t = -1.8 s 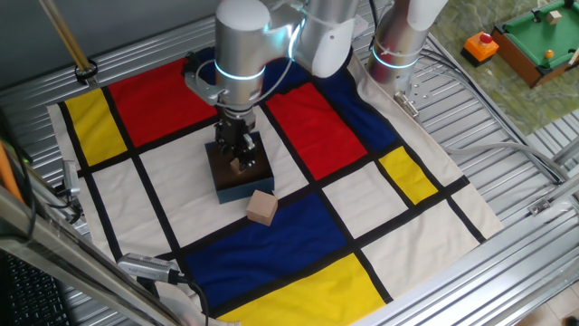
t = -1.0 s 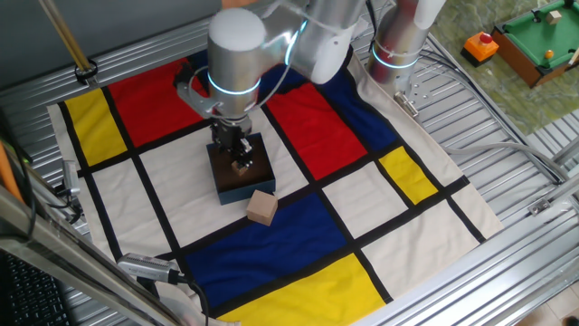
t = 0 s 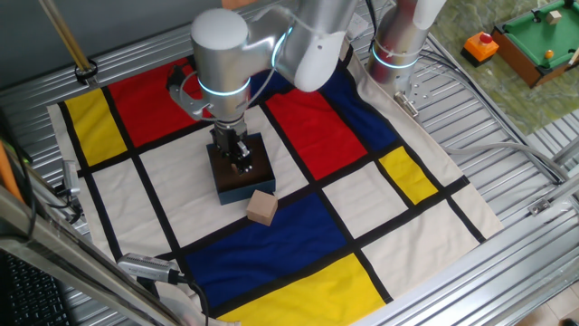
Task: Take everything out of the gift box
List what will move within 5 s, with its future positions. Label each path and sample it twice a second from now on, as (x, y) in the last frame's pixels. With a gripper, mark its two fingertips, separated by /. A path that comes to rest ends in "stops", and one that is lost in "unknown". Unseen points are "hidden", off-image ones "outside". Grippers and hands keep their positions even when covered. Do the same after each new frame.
small wooden cube: (240, 168) (240, 168) (240, 168) (239, 167) (239, 166) (240, 166) (239, 165) (239, 149) (239, 133) (239, 118) (237, 121)
gripper: (240, 170)/(225, 156) (239, 169)/(228, 159) (239, 170)/(228, 159) (242, 168)/(232, 159) (245, 168)/(236, 158) (244, 167)/(237, 160) (243, 164)/(236, 158) (247, 149)/(241, 143) (250, 131)/(243, 125) (243, 118)/(235, 113) (239, 123)/(230, 118)

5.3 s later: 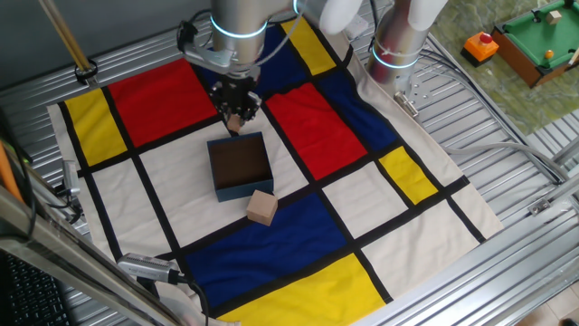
small wooden cube: (235, 123) (238, 127) (249, 152) (261, 181) (274, 202) (281, 215) stops
gripper: (240, 122)/(230, 119) (243, 125)/(233, 122) (251, 154)/(241, 149) (269, 185)/(262, 178) (281, 205)/(277, 196) (282, 216)/(279, 207) stops

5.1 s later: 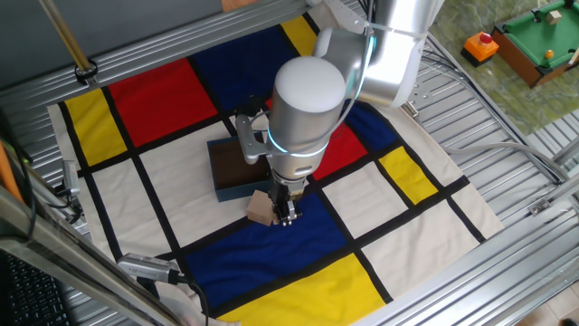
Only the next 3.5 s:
small wooden cube: (280, 216) (284, 223) (290, 233) stops
gripper: (280, 217)/(277, 207) (280, 219)/(277, 209) (284, 226)/(274, 200) (284, 224)/(274, 200) (283, 223)/(273, 201) (273, 203)/(261, 182) (267, 163)/(252, 145) (267, 160)/(251, 142)

